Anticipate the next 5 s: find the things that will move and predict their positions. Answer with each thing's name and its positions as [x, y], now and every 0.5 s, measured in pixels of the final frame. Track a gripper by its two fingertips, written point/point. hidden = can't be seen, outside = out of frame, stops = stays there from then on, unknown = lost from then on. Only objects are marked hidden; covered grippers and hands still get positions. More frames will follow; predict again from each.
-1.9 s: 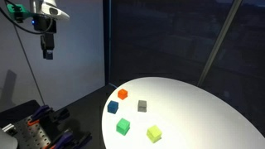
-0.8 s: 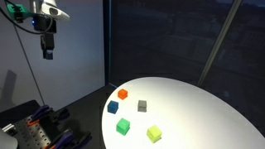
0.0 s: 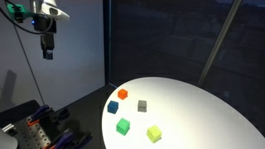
gripper: [49, 60]/[46, 59] [49, 60]/[46, 59] [50, 60]/[47, 59] [52, 60]/[50, 57] [61, 58]/[59, 53] [75, 56]/[74, 49] [89, 58]/[87, 50] [96, 64]/[95, 56] [103, 71]/[102, 62] [110, 75]/[109, 66] [113, 76]/[112, 67]

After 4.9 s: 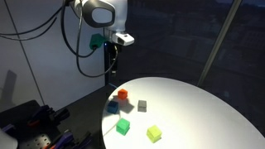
gripper: [113, 76]/[112, 67] [113, 75]/[112, 67] [116, 76]/[116, 67] [123, 78]/[124, 69] [130, 82]/[131, 73] [134, 86]/[135, 77] [135, 91]/[136, 81] [137, 95]/[137, 85] [138, 99]/[139, 89] [138, 102]/[139, 92] [139, 104]/[139, 94]

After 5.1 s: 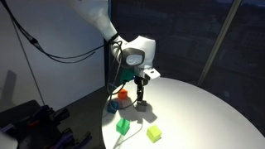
gripper: [139, 104]/[139, 94] [138, 104]/[138, 95] [139, 105]/[139, 95] [141, 105]/[141, 95] [142, 105]/[142, 96] [143, 105]/[143, 96] [143, 104]/[143, 96] [142, 105]/[143, 96] [143, 107]/[143, 98] stops

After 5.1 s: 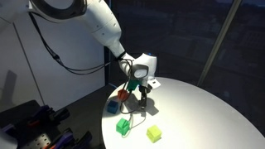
gray cube: [142, 106] [142, 106] [142, 106] [142, 106] [144, 104] [144, 102] [142, 100] [137, 99] [132, 98] [126, 97] [120, 97]
gripper: [142, 109]/[143, 100] [142, 109]/[142, 102] [142, 108]/[142, 103] [142, 108]/[142, 103] [143, 105]/[143, 100] [144, 103]/[144, 98] [142, 101]/[142, 97] [138, 100]/[137, 95] [133, 100]/[131, 95] [127, 100]/[125, 95] [121, 99]/[119, 95]

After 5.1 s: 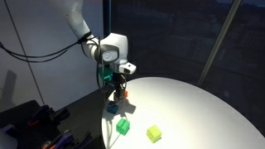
gray cube: [118, 97] [115, 98] [114, 99] stops
gripper: [120, 100]/[117, 95] [116, 101]/[114, 96] [115, 100]/[112, 95] [113, 100]/[110, 96] [113, 101]/[110, 97] [113, 102]/[110, 97] [115, 101]/[112, 96] [115, 101]/[112, 96] [117, 101]/[111, 94] [118, 100]/[113, 92] [119, 96]/[115, 88]

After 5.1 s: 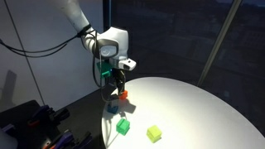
gripper: [120, 96]/[116, 87] [124, 95]/[121, 86] [128, 95]/[127, 86] [130, 96]/[130, 86] [130, 96]/[130, 86] [131, 97]/[130, 87] [134, 100]/[135, 90] [136, 103]/[139, 92] [135, 105]/[141, 94] [132, 108]/[140, 98] [131, 113]/[139, 103]

